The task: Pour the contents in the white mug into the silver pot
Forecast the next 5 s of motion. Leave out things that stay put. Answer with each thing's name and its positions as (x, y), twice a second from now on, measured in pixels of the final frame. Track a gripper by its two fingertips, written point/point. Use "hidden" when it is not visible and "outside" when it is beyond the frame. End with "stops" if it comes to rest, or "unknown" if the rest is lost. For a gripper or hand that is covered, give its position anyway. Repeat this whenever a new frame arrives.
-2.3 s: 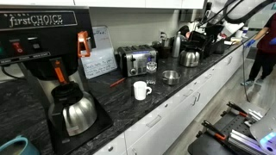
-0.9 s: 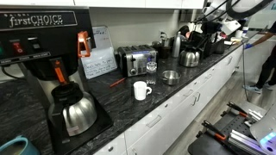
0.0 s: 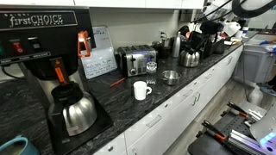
gripper: (197, 49)/(191, 53) (184, 60)/(179, 65) (178, 65)/(174, 72) (178, 67)/(174, 74) (169, 82)/(164, 91) (161, 86)/(155, 94) (154, 86)/(149, 95) (151, 89)/(146, 97) (152, 89)/(147, 97) (149, 90)/(145, 97) (148, 92)/(147, 94)

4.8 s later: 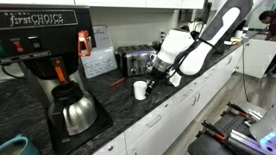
white mug: (141, 90) (142, 89) (142, 88) (145, 84) (162, 78) (167, 80) (167, 79) stops
gripper: (149, 92)/(146, 96) (149, 92)/(148, 93) (148, 91)/(148, 92) (152, 87)/(152, 88) (169, 82)/(168, 82) (174, 82)/(174, 83) (174, 82)/(173, 83) (175, 82)/(174, 82) (173, 79)/(171, 79) (173, 79)/(172, 79) (174, 81)/(173, 80)

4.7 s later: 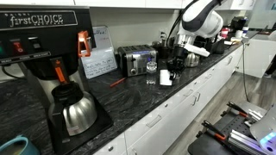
white mug: (166, 77) (169, 78) (168, 77) (168, 77) (170, 75) (170, 74) (167, 72) (168, 70) (167, 69) stops
gripper: (173, 80)/(172, 80) (175, 80)/(174, 79) (173, 78)/(172, 77) (173, 78)/(172, 77) (175, 77)/(173, 77) (176, 73)/(174, 73) (170, 71)/(168, 70) (170, 68)/(169, 67) (167, 66)/(166, 65) (168, 66)/(167, 65) (169, 65)/(168, 64)

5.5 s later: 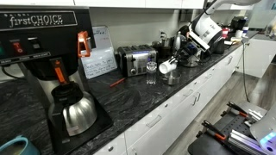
white mug: (168, 66) (166, 65) (165, 64) (165, 62) (165, 61) (165, 64) (166, 70) (166, 73) (164, 77) (160, 81) (157, 84)
gripper: (171, 64)/(170, 63) (170, 62)/(169, 60) (168, 60)/(168, 59) (168, 58)/(167, 57) (168, 58)/(168, 57) (169, 60)/(168, 59) (169, 68)/(168, 67) (170, 72)/(169, 71) (170, 78)/(168, 77) (166, 84)/(165, 84) (164, 91)/(163, 92)

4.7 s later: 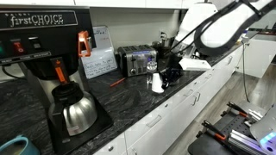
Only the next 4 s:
white mug: (158, 83) (157, 84) (156, 85) (155, 86) (154, 86) (153, 87) (151, 88) (150, 90) (149, 91)
gripper: (165, 87)/(163, 88) (164, 90)/(162, 91) (163, 89)/(162, 89) (160, 92)/(159, 92) (160, 92)/(159, 92) (159, 92)/(158, 93) (156, 94)/(155, 94) (153, 95)/(148, 97) (157, 94)/(145, 98)

